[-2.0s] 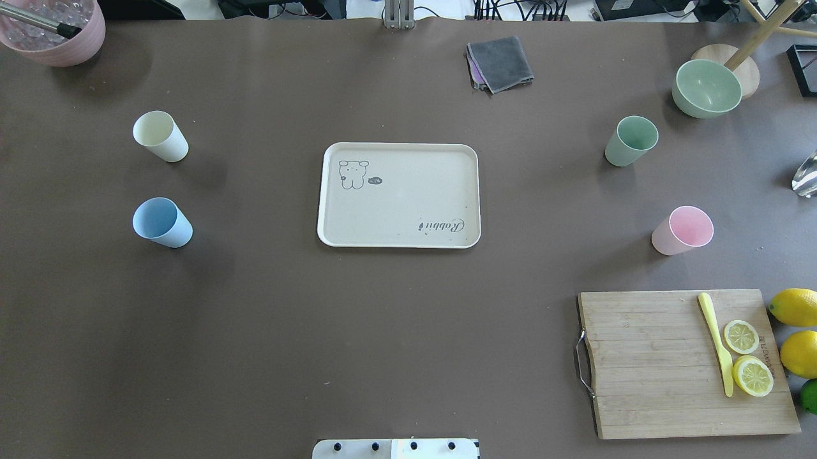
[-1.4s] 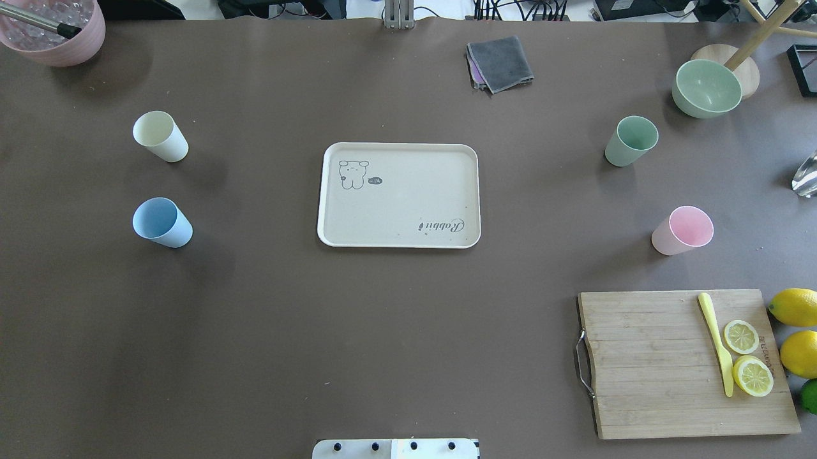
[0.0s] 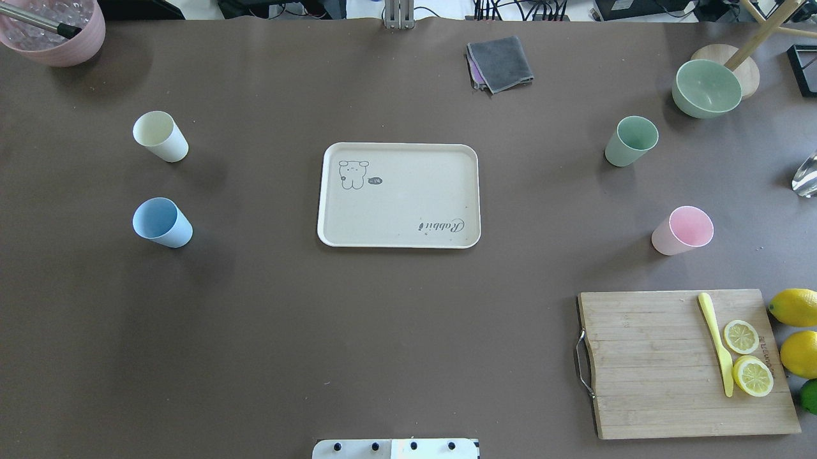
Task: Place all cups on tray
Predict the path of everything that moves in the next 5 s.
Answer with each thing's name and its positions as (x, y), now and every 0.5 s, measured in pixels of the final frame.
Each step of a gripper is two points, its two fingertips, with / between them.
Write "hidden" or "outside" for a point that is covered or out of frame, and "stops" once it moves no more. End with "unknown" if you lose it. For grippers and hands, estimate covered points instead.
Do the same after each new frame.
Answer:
cream cup: (161, 136) (161, 136) (161, 136) (161, 136) (161, 136) (161, 136) (163, 136) (208, 128) (300, 138) (331, 147) (346, 154)
robot's left gripper: outside outside outside/(26, 89) (68, 94)/(110, 100) (103, 114)/(143, 121) (126, 130)/(159, 136) (153, 137)/(158, 138) (200, 122)/(202, 122) (302, 146)/(304, 146) (330, 153)/(332, 153) (309, 137)/(343, 137)
robot's right gripper: outside outside (727, 111)/(777, 111) (689, 102)/(740, 104) (683, 106)/(734, 107) (682, 110)/(732, 111) (682, 112)/(732, 113) (684, 115)/(734, 115) (684, 120)/(734, 121) (684, 122)/(734, 123) (693, 133)/(743, 134)

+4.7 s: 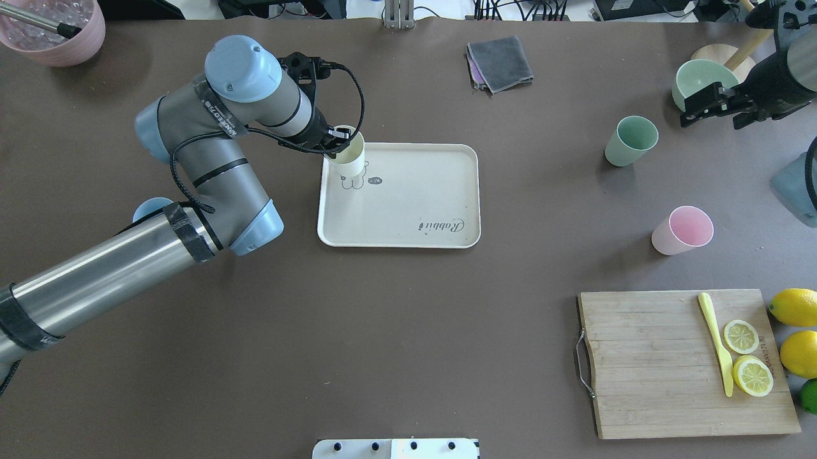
pink cup: (683, 231) (683, 231) (683, 231) (683, 231) (673, 224) (658, 214) (607, 188) (516, 195) (441, 202) (442, 214) (442, 214)
robot's left gripper: (325, 153)/(341, 153) (275, 108)/(321, 108) (126, 45)/(175, 57) (76, 38)/(124, 54) (75, 39)/(123, 55) (75, 41)/(122, 56) (74, 43)/(122, 58) (76, 47)/(123, 61) (77, 48)/(124, 62) (77, 49)/(124, 64) (66, 91)/(114, 100)
robot's right gripper: (686, 125)/(736, 126) (703, 145)/(753, 145) (714, 191)/(764, 191) (684, 227)/(733, 224) (680, 236)/(699, 234) (670, 219)/(672, 219) (610, 196)/(612, 197) (484, 198)/(486, 199) (457, 214)/(461, 215) (446, 196)/(483, 203) (504, 124)/(556, 133)

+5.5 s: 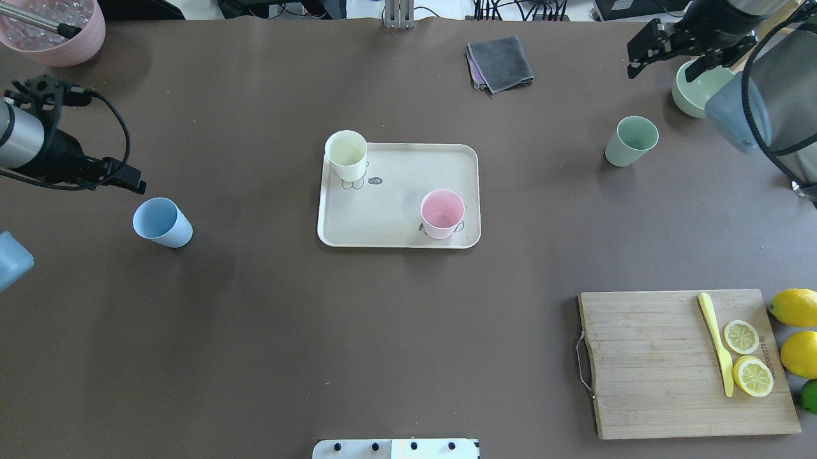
blue cup: (162, 223) (163, 224) (169, 224) (219, 213) (282, 194) (321, 203) (347, 209) stops
robot's left gripper: (94, 181)/(140, 185) (117, 207)/(159, 212) (154, 230)/(176, 235) (210, 212)/(212, 212) (278, 199)/(279, 200) (330, 209)/(331, 209) (327, 207)/(346, 208) (231, 147)/(279, 152) (79, 118)/(126, 134) (56, 119)/(102, 136) (58, 118)/(104, 136)
robot's right gripper: (626, 75)/(680, 78) (666, 76)/(720, 75) (669, 80)/(723, 79) (677, 89)/(730, 87) (678, 94)/(732, 91) (678, 97)/(730, 94) (676, 100)/(729, 96) (665, 112)/(716, 107) (646, 132)/(690, 126) (635, 148)/(669, 143) (636, 149)/(640, 148)

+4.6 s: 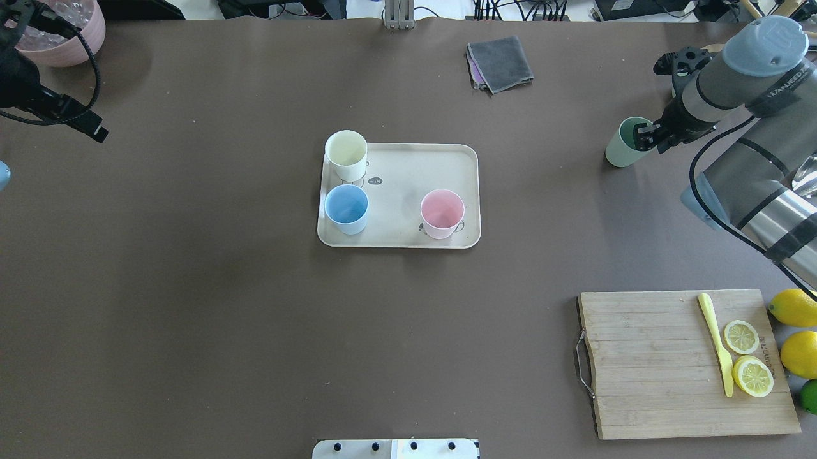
green cup: (632, 142) (612, 150) (519, 156) (453, 160) (448, 163) (443, 165) stops
robot's left gripper: (56, 119)/(102, 136) (58, 119)/(104, 136) (59, 119)/(105, 136) (62, 120)/(108, 137) (63, 121)/(108, 138) (48, 141)/(93, 156) outside/(28, 172) outside outside outside outside
robot's right gripper: (637, 150)/(663, 146) (630, 145)/(633, 144) (545, 147)/(547, 147) (457, 171)/(459, 172) (438, 152)/(472, 159) (518, 125)/(565, 129) (695, 135)/(744, 132) outside outside outside outside

